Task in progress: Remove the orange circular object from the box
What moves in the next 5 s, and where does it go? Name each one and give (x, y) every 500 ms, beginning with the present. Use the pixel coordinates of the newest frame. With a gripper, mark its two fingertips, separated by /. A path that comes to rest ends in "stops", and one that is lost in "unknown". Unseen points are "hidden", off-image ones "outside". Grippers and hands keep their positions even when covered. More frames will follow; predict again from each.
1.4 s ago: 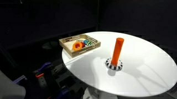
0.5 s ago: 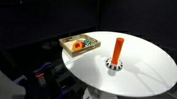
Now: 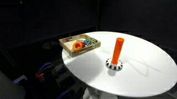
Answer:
gripper: outside (95, 2)/(81, 2) (95, 3)/(81, 3) (93, 14)/(81, 13) (87, 26)/(76, 25) (86, 33)/(75, 32) (86, 35)/(75, 34) (88, 35)/(78, 35) (86, 39)/(76, 38) (85, 41)/(75, 40) (85, 43)/(75, 42)

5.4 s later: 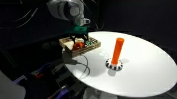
orange ring: (77, 46) (77, 46) (78, 46) (78, 46) (79, 45) (82, 42) (86, 42) (89, 47) (89, 54) (87, 60) (88, 60)
gripper: (85, 45)/(75, 44) (84, 47)/(76, 46) (83, 47)/(77, 47) (82, 47)/(79, 47) (82, 46)/(81, 46) (85, 41)/(84, 41) (89, 42)/(88, 42) (93, 48)/(92, 48) (93, 55)/(91, 55) (90, 61)/(89, 60) (93, 60)/(86, 57)

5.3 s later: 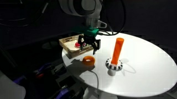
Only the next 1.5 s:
gripper: (93, 54)/(83, 50) (91, 47)/(81, 43) (91, 40)/(81, 37) (89, 34)/(79, 32)

